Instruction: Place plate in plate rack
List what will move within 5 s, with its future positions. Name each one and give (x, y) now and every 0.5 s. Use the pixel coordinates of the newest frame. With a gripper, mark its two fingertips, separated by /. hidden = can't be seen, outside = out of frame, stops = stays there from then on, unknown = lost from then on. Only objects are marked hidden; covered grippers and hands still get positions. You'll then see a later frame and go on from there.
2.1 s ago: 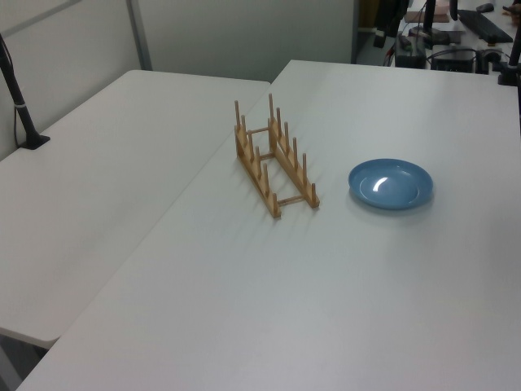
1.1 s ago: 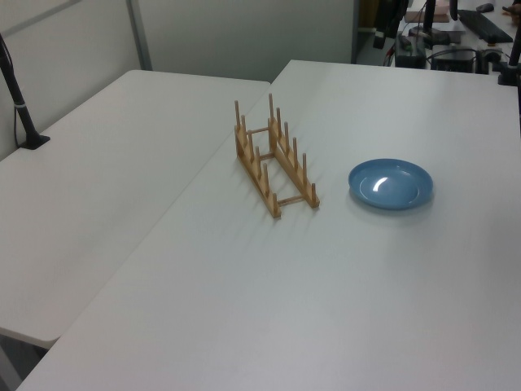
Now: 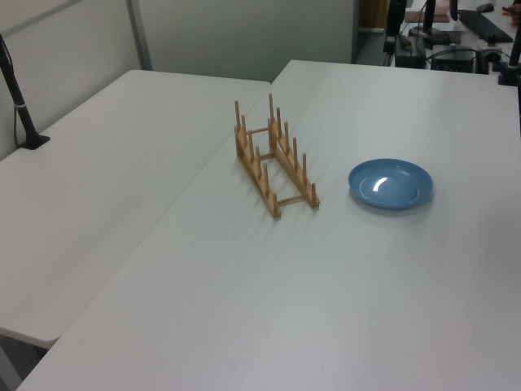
blue plate: (391, 184) (391, 184) (391, 184) (391, 184) (386, 184) (360, 180) (364, 166) (374, 118) (347, 73) (301, 59) (280, 84)
gripper: (391, 39)/(388, 52) (387, 85)/(384, 100) (381, 114)/(376, 131) (377, 142)/(370, 161) (374, 158)/(369, 171) (369, 161)/(368, 164) (370, 148)/(369, 150) (383, 90)/(383, 91) (362, 40)/(361, 41) (323, 22)/(322, 23) (296, 52)/(295, 54)

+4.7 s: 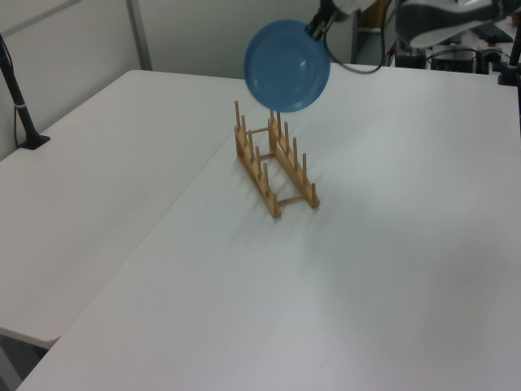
blue plate: (287, 66) (275, 96) (272, 117) (273, 125) (274, 132) (279, 142) (281, 147) stops
gripper: (310, 29)/(309, 31) (292, 64)/(291, 66) (290, 78)/(289, 80) (290, 86)/(289, 88) (290, 92)/(290, 94) (290, 96)/(288, 104) (296, 80)/(284, 114) (305, 66)/(283, 93) (344, 70)/(317, 89) (387, 53)/(359, 66) (386, 45)/(373, 60)

